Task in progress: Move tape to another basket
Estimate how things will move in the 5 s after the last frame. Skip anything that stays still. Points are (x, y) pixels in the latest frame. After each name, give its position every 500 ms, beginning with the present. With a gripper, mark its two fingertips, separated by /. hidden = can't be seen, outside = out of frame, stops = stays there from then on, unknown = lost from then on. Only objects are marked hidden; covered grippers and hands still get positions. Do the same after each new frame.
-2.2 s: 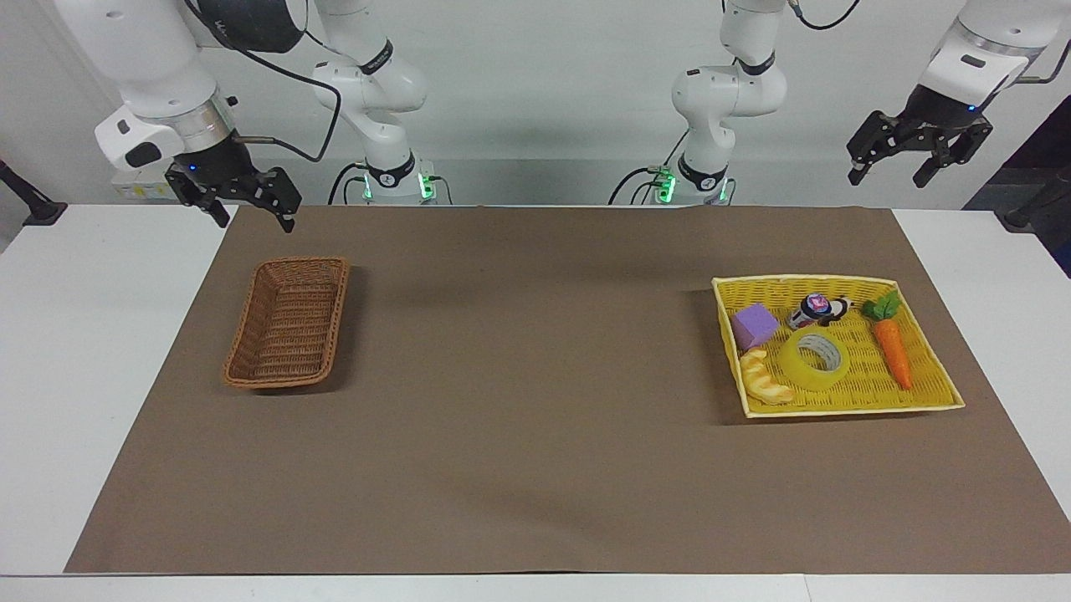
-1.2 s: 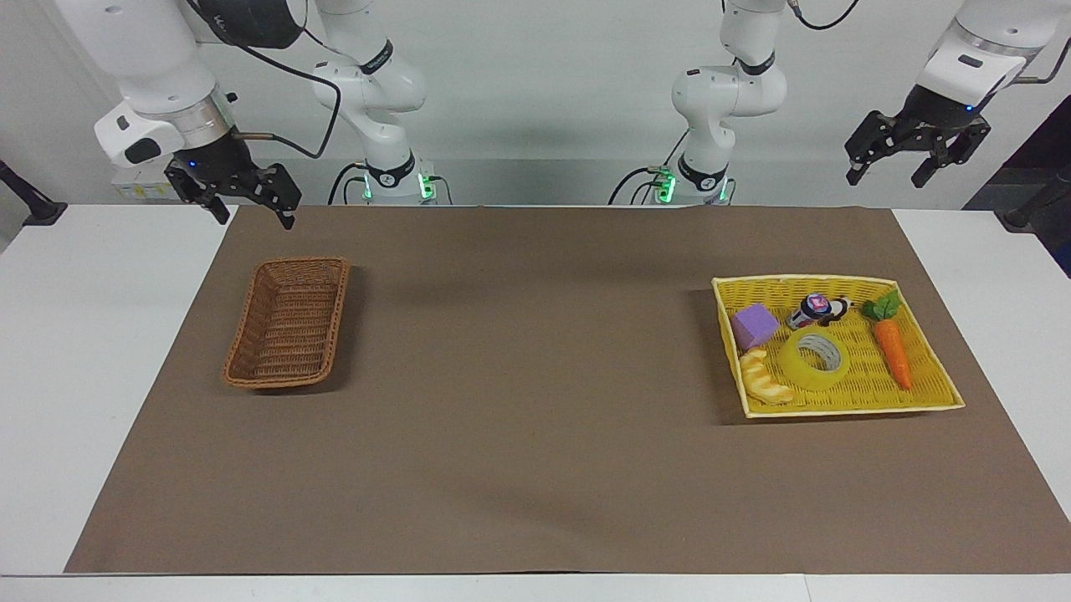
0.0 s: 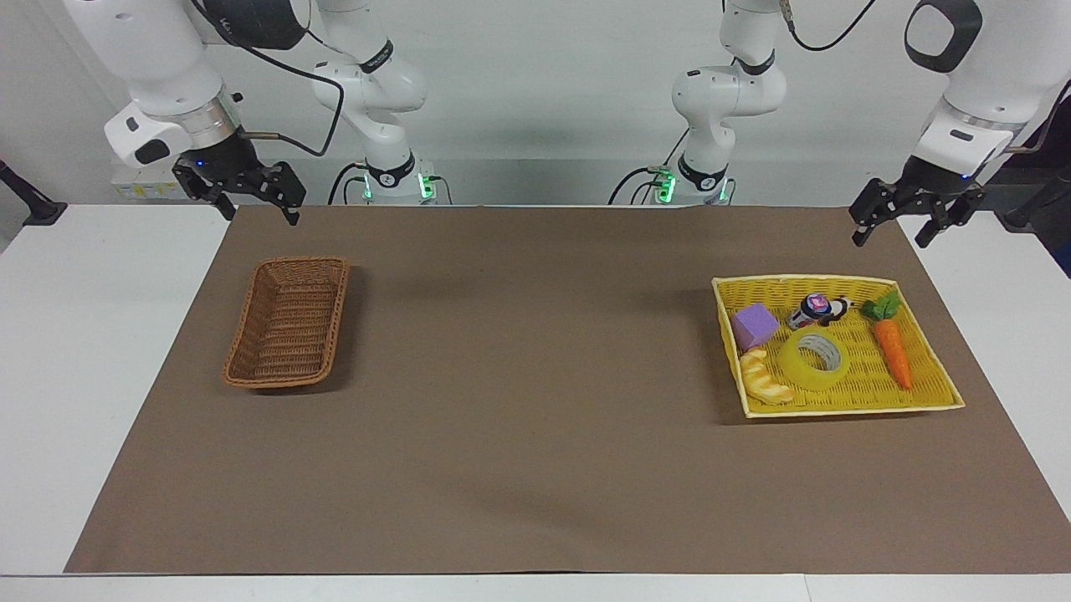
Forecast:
yellow tape roll: (815, 358) (815, 358) (815, 358) (815, 357) (817, 358) (800, 358) (748, 353) (651, 329) (573, 304) (565, 302) (561, 303)
robot's left gripper: (855, 279)/(910, 279) (838, 333)/(889, 332) (824, 358)/(870, 356) (823, 356)/(852, 355) (843, 361)/(854, 361) (816, 356)/(828, 357) (715, 350)/(727, 351) (623, 323)/(633, 324) (592, 309)/(602, 311) (584, 305)/(594, 307) (577, 308)/(588, 311)
robot's right gripper: (235, 214)/(294, 220) (240, 217)/(298, 222) (244, 217)/(302, 221) (254, 219)/(311, 221) (266, 227)/(321, 227) (302, 253)/(351, 250) (383, 292)/(420, 284) (445, 308)/(478, 300) (492, 311)/(526, 301) (517, 305)/(550, 293) (526, 303)/(558, 291)

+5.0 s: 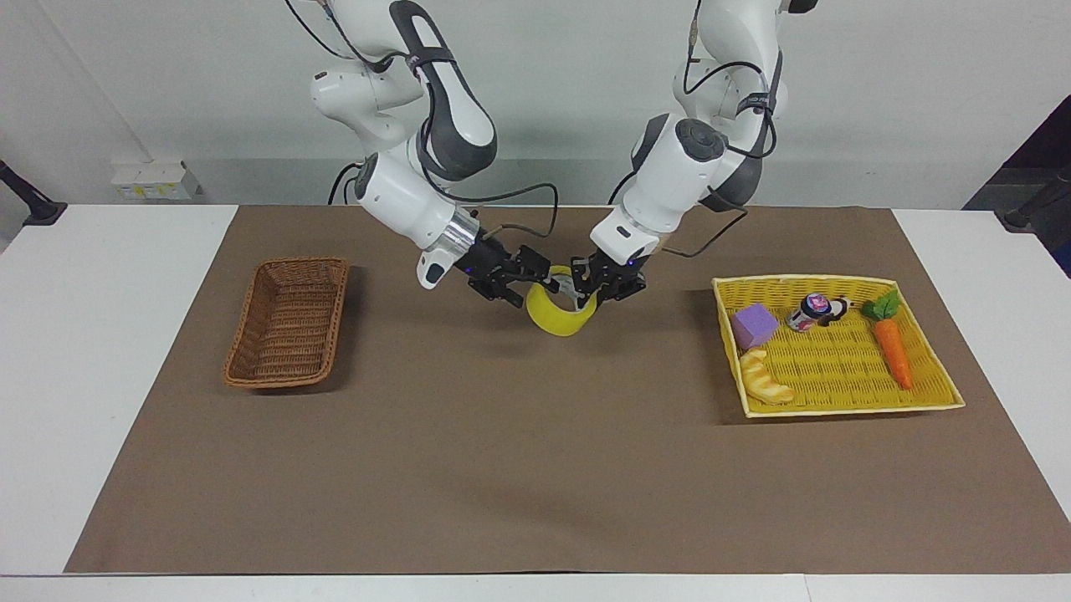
yellow tape roll: (561, 303) (553, 306) (553, 302) (542, 305) (499, 308) (411, 307) (337, 304) (287, 304) (285, 305) stops
robot's left gripper: (576, 308)/(587, 311) (572, 308)/(583, 311) (567, 307)/(594, 313) (592, 296)/(640, 306) (717, 294)/(771, 300) (849, 232)/(912, 237) (860, 207)/(926, 212) stops
robot's right gripper: (527, 303)/(558, 291) (542, 303)/(553, 299) (546, 304)/(547, 303) (543, 305)/(544, 305) (490, 313)/(491, 313) (402, 312)/(403, 311) (317, 305)/(319, 305) (274, 299)/(275, 299) (266, 299)/(287, 302) (240, 298)/(286, 304) (225, 305)/(277, 310)

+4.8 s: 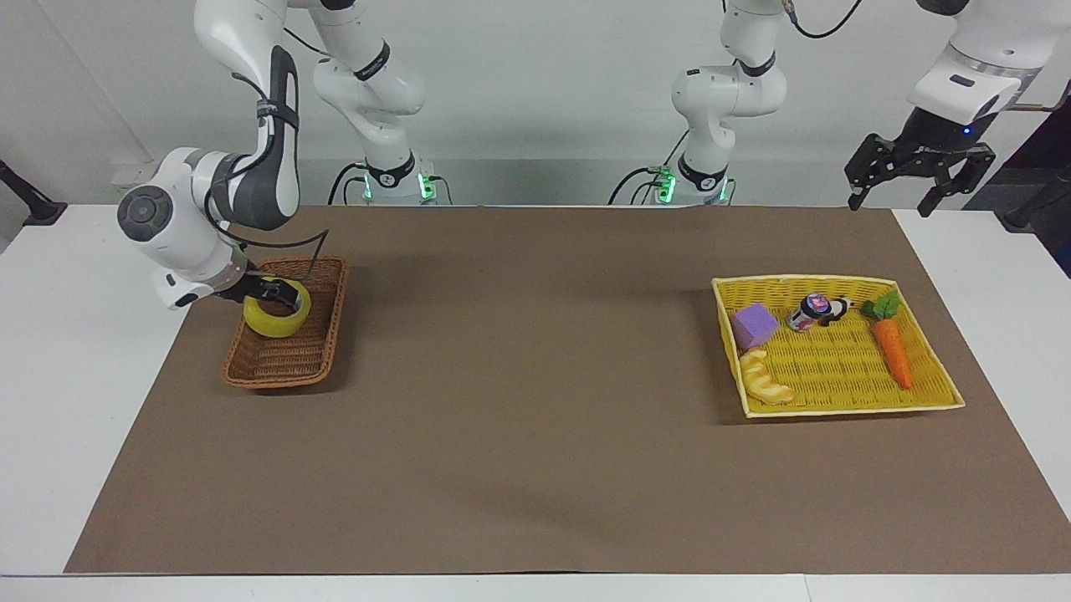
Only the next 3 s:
robot's right gripper: (229, 301)/(278, 307) (216, 306)/(273, 311) (220, 272)/(281, 278) (226, 234)/(287, 237) (228, 197)/(290, 200) stops

